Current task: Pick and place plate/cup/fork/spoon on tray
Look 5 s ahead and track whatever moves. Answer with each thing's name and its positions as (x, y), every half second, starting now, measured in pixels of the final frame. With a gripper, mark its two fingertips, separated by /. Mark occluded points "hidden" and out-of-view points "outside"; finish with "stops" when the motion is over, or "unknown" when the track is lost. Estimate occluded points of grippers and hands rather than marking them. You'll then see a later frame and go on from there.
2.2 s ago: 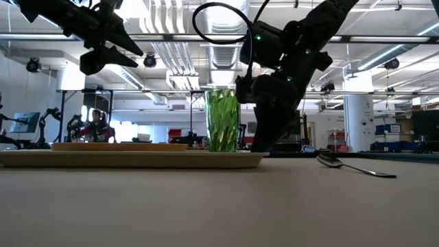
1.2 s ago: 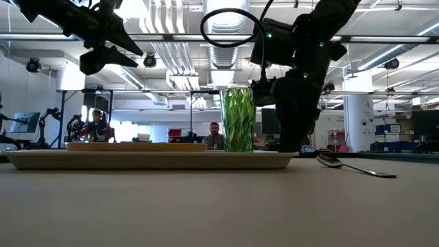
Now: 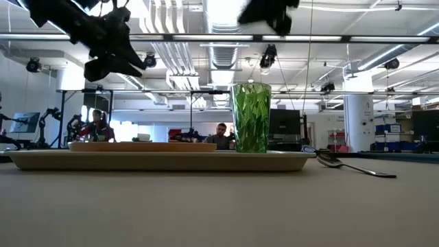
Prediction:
orange plate: (143, 148) (143, 148) (143, 148) (143, 148) (143, 148) (143, 148) (121, 148) stops
robot's left gripper: (141, 74)/(144, 68) (158, 107)/(158, 107) (174, 136)/(174, 136) (171, 133)/(171, 133) (136, 148)/(136, 148) (96, 153)/(96, 153) (104, 142)/(104, 142) (189, 67)/(189, 67) (198, 62)/(198, 62) (208, 65)/(209, 65) (223, 70)/(222, 73)
robot's right gripper: (238, 18)/(238, 18) outside outside outside outside outside outside outside outside outside outside

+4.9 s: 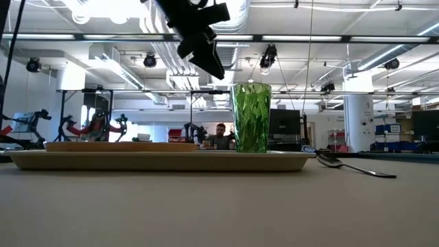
green translucent cup: (251, 120) (251, 120) (251, 120) (251, 120) (251, 120) (250, 121) (239, 104) (208, 71) (147, 74) (133, 99) (133, 114)
robot's left gripper: (222, 73)/(222, 76) (230, 64)/(227, 66) (241, 67)/(238, 70) (242, 81)/(238, 83) (241, 86)/(237, 89) (245, 88)/(243, 90) (244, 102)/(244, 102) (199, 43)/(199, 43) (150, 44)/(150, 44) (138, 84)/(138, 84) (141, 97)/(141, 97)

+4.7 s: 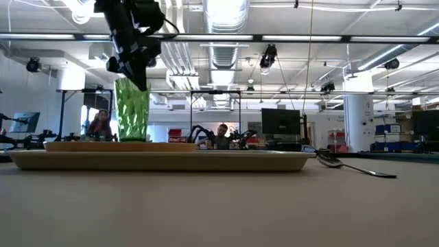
green translucent cup: (132, 111) (134, 116) (135, 121) (136, 124) stops
robot's left gripper: (143, 91)/(143, 91) (139, 105)/(139, 105) (143, 106)/(143, 106) (145, 105)/(145, 105) (146, 105)/(146, 105) (151, 100)/(153, 99) (160, 70)/(163, 68) (147, 11)/(148, 6) outside outside outside
robot's right gripper: outside outside outside outside outside outside outside outside (182, 97)/(182, 97) (152, 128)/(152, 128) (181, 142)/(181, 142)

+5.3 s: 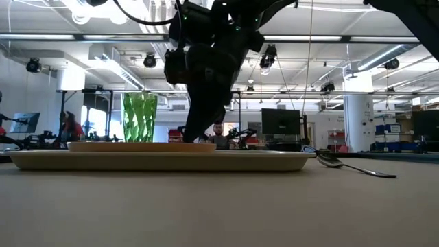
metal spoon: (352, 167) (352, 167) (352, 167) (352, 167) (352, 167) (355, 167) (360, 167) (364, 167) stops
robot's right gripper: (187, 137)/(187, 137) (194, 134)/(194, 134) (198, 103)/(198, 103) (289, 59)/(289, 59) (342, 83)/(344, 85) (360, 129)/(371, 133) (337, 164)/(349, 164) (343, 149)/(356, 146) (345, 161)/(363, 159) (336, 166)/(354, 165) (336, 140)/(352, 140)

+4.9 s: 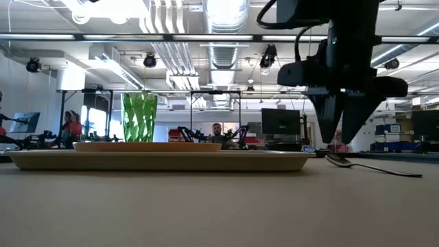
metal spoon: (368, 167) (368, 167) (368, 167) (368, 167) (361, 161) (327, 130) (293, 99) (261, 86) (242, 139) (241, 155) (243, 156)
robot's right gripper: (329, 141)/(346, 143) (349, 141)/(365, 139) (356, 147)/(372, 145) (358, 168)/(376, 167) (356, 170)/(373, 171) (366, 171)/(366, 171) (311, 81)/(312, 81) (256, 87)/(256, 87) (232, 143)/(232, 143) (241, 160)/(241, 160) (242, 158)/(242, 158)

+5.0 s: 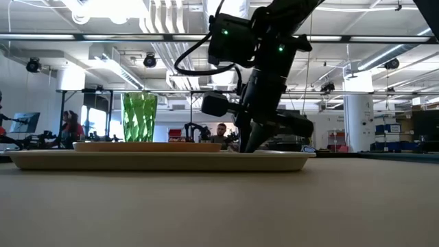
robot's right gripper: (242, 158)/(242, 158) (243, 159)/(243, 159) (242, 158)/(244, 159) (264, 124)/(266, 124) (319, 98)/(324, 100) outside outside outside outside outside outside

